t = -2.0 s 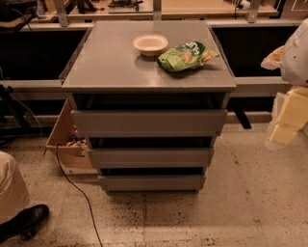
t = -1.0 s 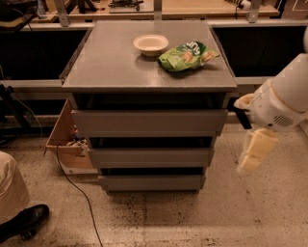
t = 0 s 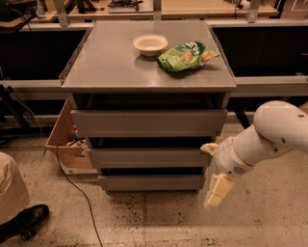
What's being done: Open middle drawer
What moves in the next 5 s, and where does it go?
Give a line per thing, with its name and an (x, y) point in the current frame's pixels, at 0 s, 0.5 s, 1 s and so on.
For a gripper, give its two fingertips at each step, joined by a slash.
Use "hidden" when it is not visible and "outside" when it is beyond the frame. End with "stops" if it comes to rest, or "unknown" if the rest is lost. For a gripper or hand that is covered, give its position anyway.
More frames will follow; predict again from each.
robot gripper: (202, 148)/(207, 206) (199, 148)/(204, 206) (191, 150)/(192, 205) (183, 152)/(182, 203) (175, 151)/(173, 199) (172, 152)/(169, 199) (169, 153)/(166, 198) (171, 151)/(165, 194) (174, 146)/(166, 188) (174, 141)/(165, 181) (173, 141)/(164, 178)

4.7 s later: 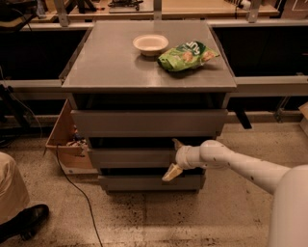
gray drawer: (151, 156) (151, 156) (151, 158) (151, 163) (151, 168) stops
robot gripper: (173, 140)/(164, 179) (173, 142)/(164, 177) (171, 148)/(164, 173) (168, 160)/(164, 173) (166, 163)/(164, 186) (165, 162)/(164, 193) (162, 165)/(161, 188) (160, 166)/(160, 186) (161, 160)/(163, 190) (162, 154)/(166, 195) (164, 150)/(168, 190)

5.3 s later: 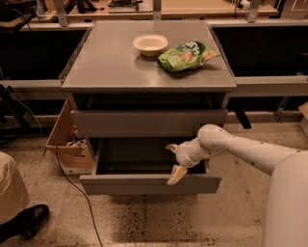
gray drawer: (151, 169) (151, 169) (151, 169) (151, 169) (151, 170) (151, 170) (151, 172) (151, 174) (151, 176) (151, 178) (151, 183)
robot gripper: (167, 147)/(169, 183) (170, 152)/(169, 164) (168, 157)/(168, 160) (166, 160)/(166, 163) (165, 164)/(165, 167) (163, 168)/(163, 171) (162, 173)/(162, 175) (163, 177)/(163, 179) (164, 180)/(165, 183) (166, 184)/(167, 188) (166, 193)/(167, 196)

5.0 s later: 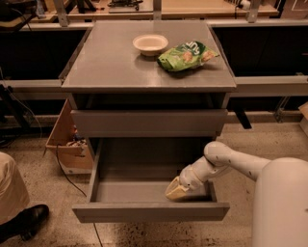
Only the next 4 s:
gray drawer: (151, 183) (151, 183) (151, 185) (151, 187) (151, 192) (151, 196) stops
robot gripper: (166, 193)/(167, 196) (164, 193)/(166, 196) (162, 197)/(163, 200) (159, 202)/(160, 205) (156, 212)/(157, 215) (156, 217)/(158, 220) (159, 216)/(161, 219) (173, 200)/(175, 204) (187, 185)/(189, 189)

